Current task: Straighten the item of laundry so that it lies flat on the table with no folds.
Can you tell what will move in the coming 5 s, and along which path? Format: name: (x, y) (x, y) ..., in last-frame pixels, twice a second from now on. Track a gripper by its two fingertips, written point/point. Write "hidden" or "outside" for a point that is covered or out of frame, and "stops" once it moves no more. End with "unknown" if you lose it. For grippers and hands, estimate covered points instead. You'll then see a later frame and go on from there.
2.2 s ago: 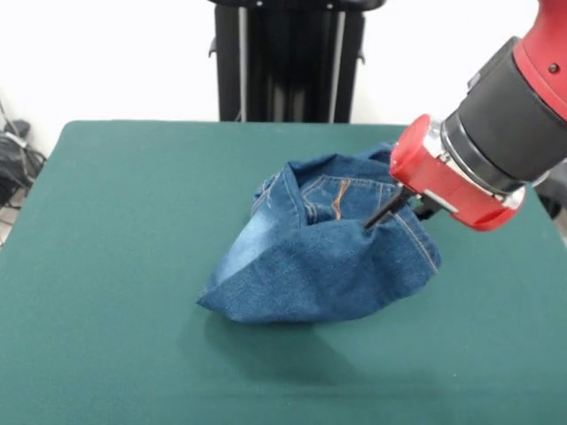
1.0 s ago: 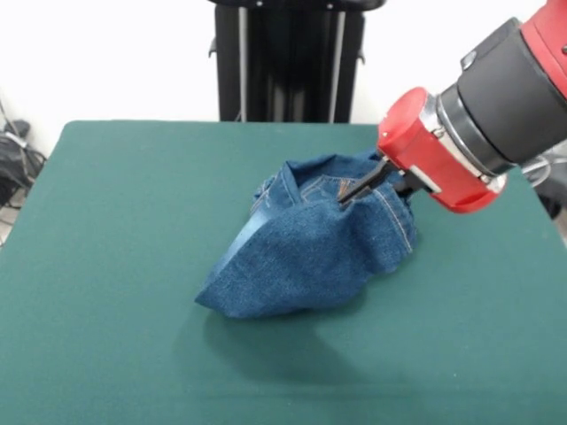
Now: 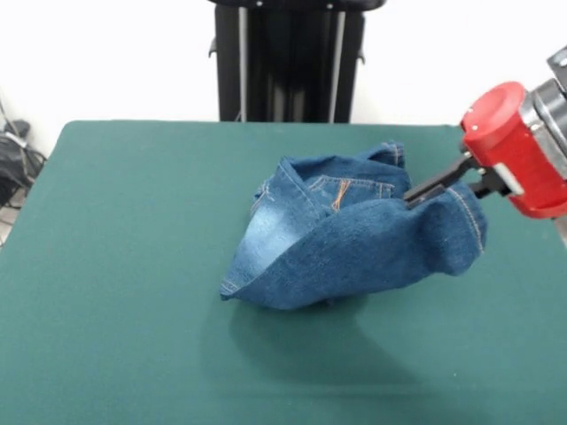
blue jeans: (339, 230) (346, 231) (349, 232) (349, 239) (346, 248) (349, 254) (351, 260) (347, 267) (343, 274) (342, 278) (339, 281)
gripper: (416, 215)/(416, 215) (436, 217)/(436, 217) (450, 219)/(450, 219) (458, 236)/(458, 236) (452, 259)/(452, 259) (463, 280)/(463, 280) (472, 298)/(472, 298) (472, 319)/(472, 319) (450, 346)/(450, 346) (446, 365)/(446, 365) (433, 380)/(433, 380)

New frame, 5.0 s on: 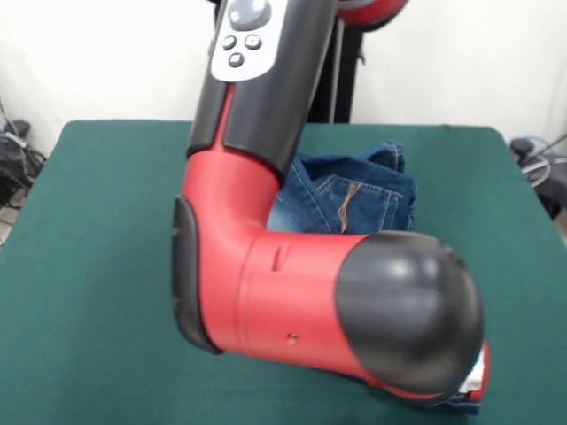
blue jeans: (339, 281) (333, 284) (326, 286) (322, 287) (324, 287) (330, 285) (334, 282) (335, 282) (335, 283) (334, 287) (333, 290)
gripper: (431, 381)/(431, 381) (395, 400)/(395, 400) (357, 419)/(357, 419) outside outside outside (434, 412)/(434, 412) (432, 413)/(432, 413) (432, 415)/(432, 415) outside outside

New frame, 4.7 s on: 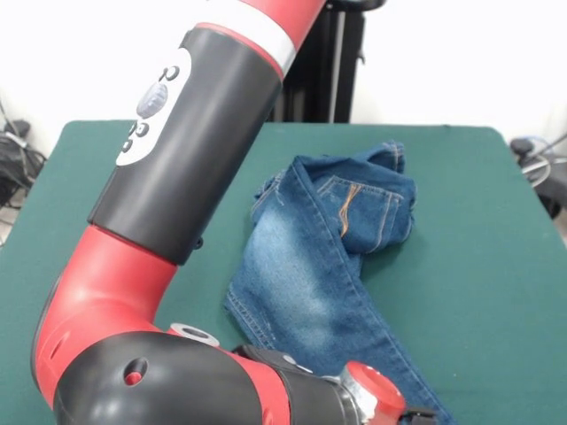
gripper: outside outside outside (431, 410)/outside (445, 353)/(418, 402) (443, 299)/(410, 345) (458, 230)/(420, 271) (441, 161)/(399, 199) (416, 88)/(372, 122) (408, 54)/(363, 84) (382, 51)/(338, 75)

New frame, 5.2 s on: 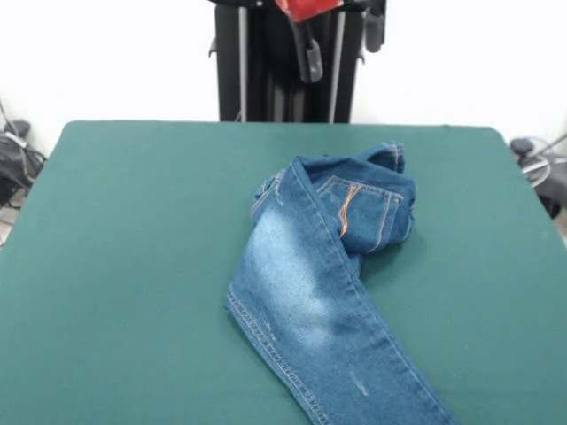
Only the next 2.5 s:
gripper: (367, 51)/(323, 74) (337, 57)/(294, 77) (317, 69)/(274, 86) (289, 92)/(243, 101) (281, 79)/(236, 85) (293, 61)/(251, 65)

